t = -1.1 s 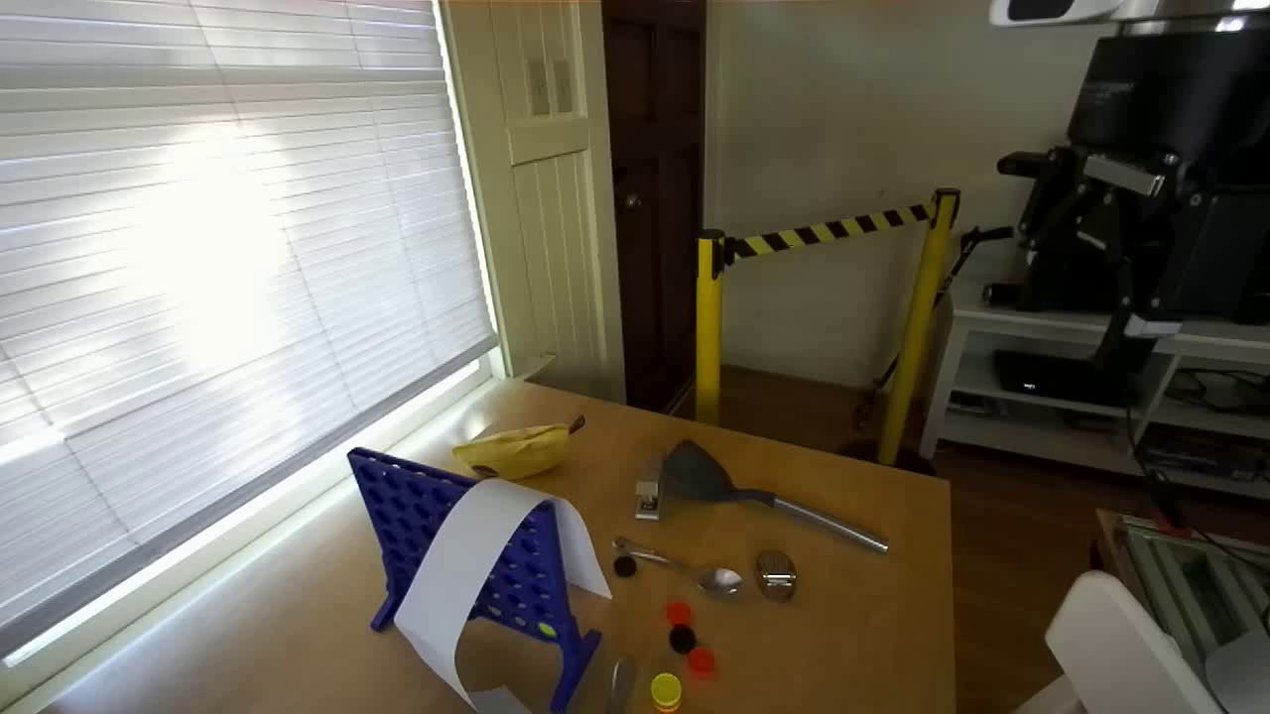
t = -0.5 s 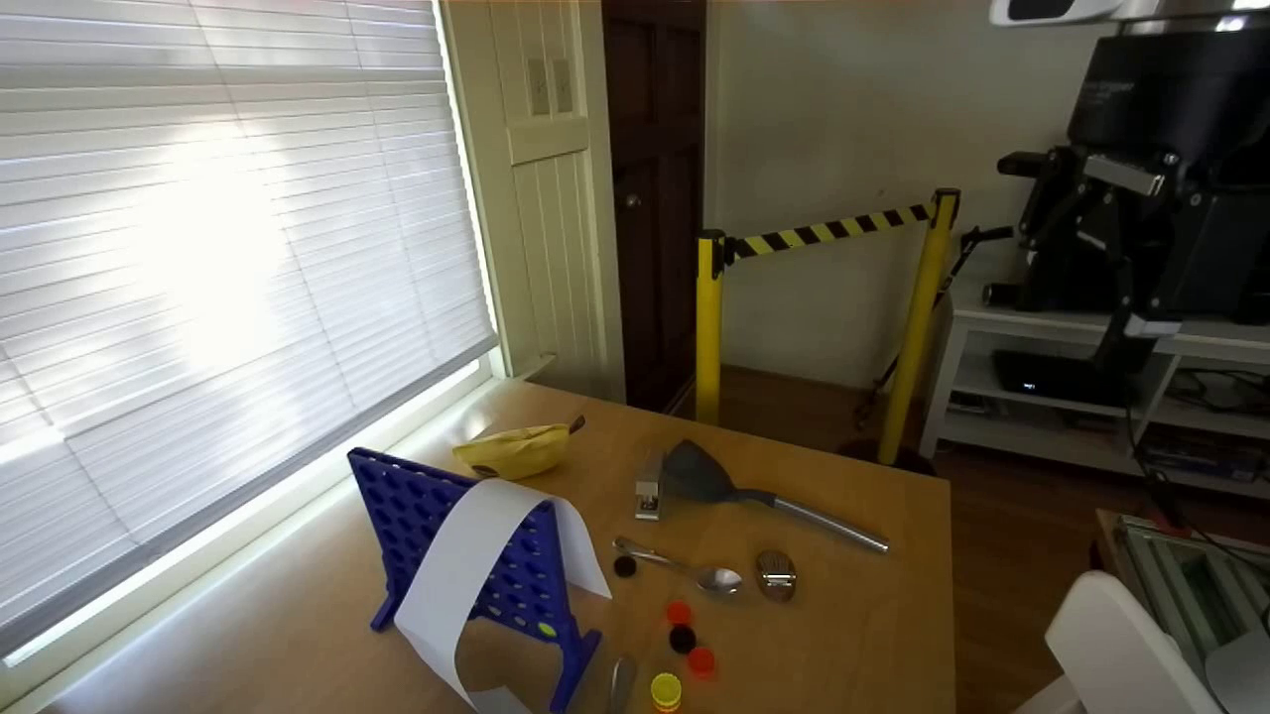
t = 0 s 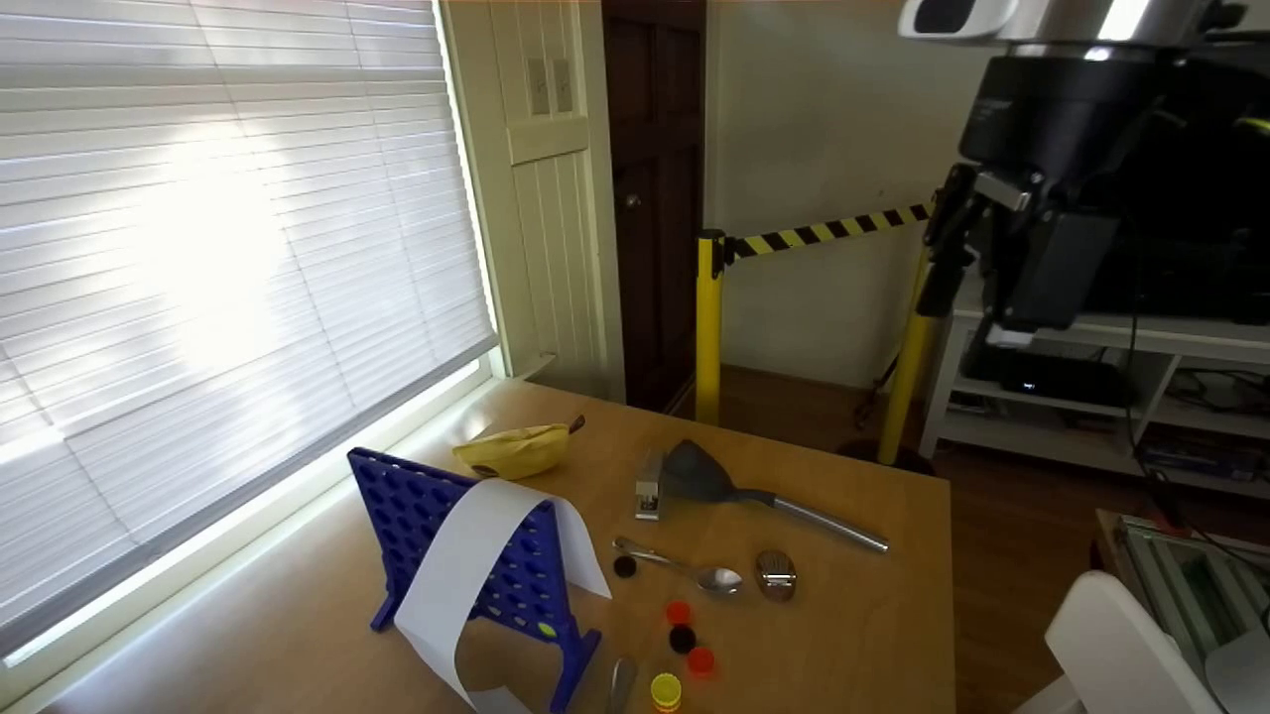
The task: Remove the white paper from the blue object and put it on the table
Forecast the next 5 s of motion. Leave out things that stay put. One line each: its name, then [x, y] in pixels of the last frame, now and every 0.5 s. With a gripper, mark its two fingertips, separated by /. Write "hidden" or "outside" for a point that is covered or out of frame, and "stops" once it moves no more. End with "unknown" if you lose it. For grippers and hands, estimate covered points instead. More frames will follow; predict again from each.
gripper: [935, 318]/[982, 375] [762, 355]/[767, 409] [651, 392]/[624, 442] [611, 414]/[573, 461] [602, 418]/[562, 465] [558, 462]/[508, 512] [542, 465]/[489, 517] [535, 473]/[489, 517] [532, 489]/[491, 530] [516, 499]/[494, 521] [497, 493]/[487, 503]

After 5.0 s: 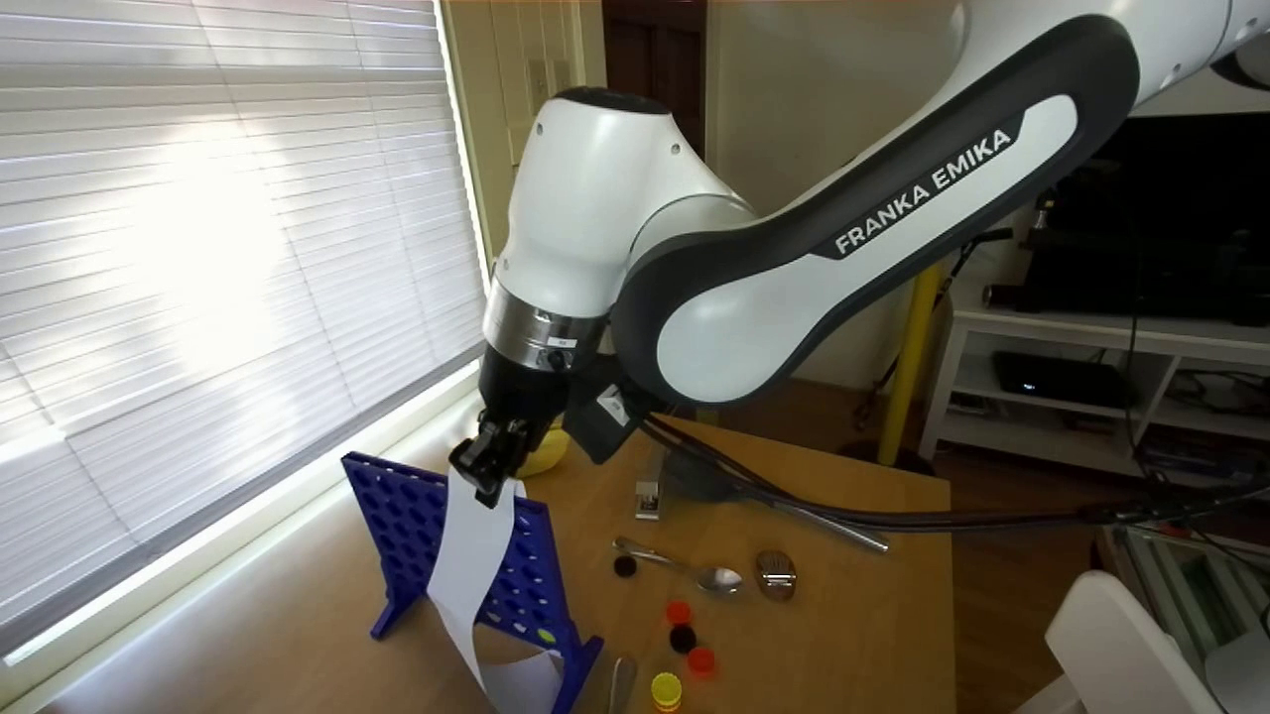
white paper strip: [486, 575] [483, 540] [475, 490] [447, 388] [437, 292] [458, 351] [478, 404] [499, 456] [544, 479] [556, 490] [559, 489]
gripper: [497, 493]/[487, 503] [489, 465]/[472, 480] [478, 446]/[477, 446] [446, 266]/[446, 266] [458, 161]/[457, 161] [465, 274]/[465, 273] [436, 338]/[435, 337] [528, 397]/[527, 397] [578, 418]/[577, 418] [593, 439]/[592, 439] [591, 411]/[567, 418]

